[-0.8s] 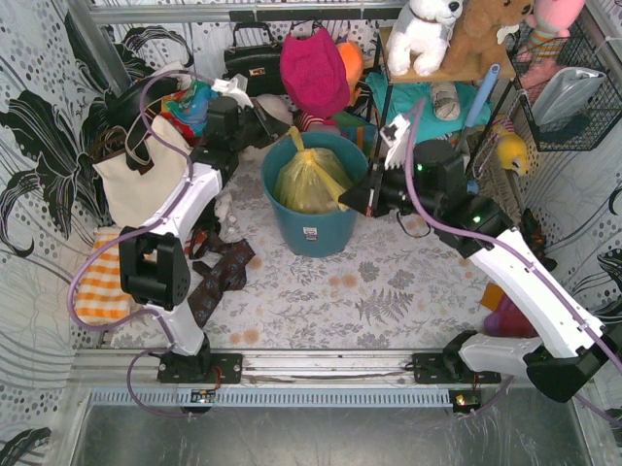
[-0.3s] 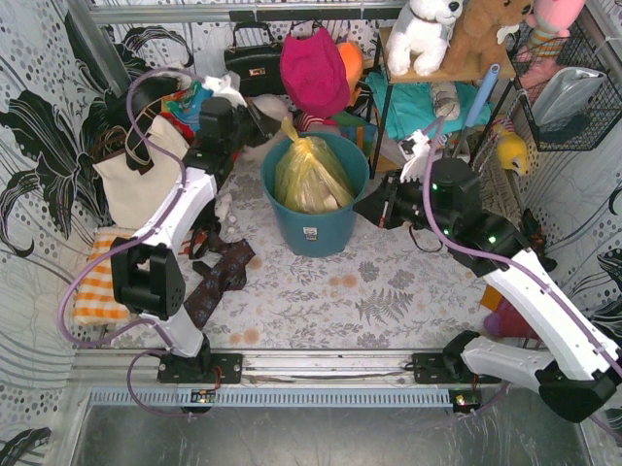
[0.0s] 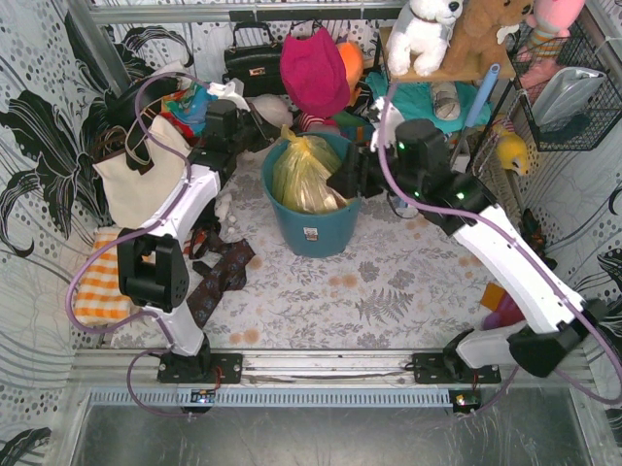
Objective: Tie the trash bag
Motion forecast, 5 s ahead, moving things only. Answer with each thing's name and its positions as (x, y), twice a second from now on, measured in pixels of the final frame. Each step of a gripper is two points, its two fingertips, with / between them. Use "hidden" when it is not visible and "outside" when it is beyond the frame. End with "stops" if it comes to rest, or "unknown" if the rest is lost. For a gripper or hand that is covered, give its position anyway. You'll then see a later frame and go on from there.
robot's left gripper: (279, 128)/(279, 128) (280, 125)/(280, 125) (281, 123)/(281, 123) (273, 82)/(273, 82) (272, 124)/(272, 124) (264, 84)/(264, 84) (257, 124)/(276, 120) (201, 151)/(234, 139) (186, 224)/(217, 210) (202, 204)/(235, 200) (197, 212)/(230, 206)
robot's right gripper: (328, 180)/(345, 175) (319, 179)/(336, 172) (327, 186)/(328, 186) (338, 152)/(338, 152) (349, 189)/(349, 189) (360, 166)/(360, 166) (366, 186)/(369, 185) (409, 168)/(445, 172) (452, 224)/(485, 233) (433, 231)/(465, 234) (432, 225)/(464, 227)

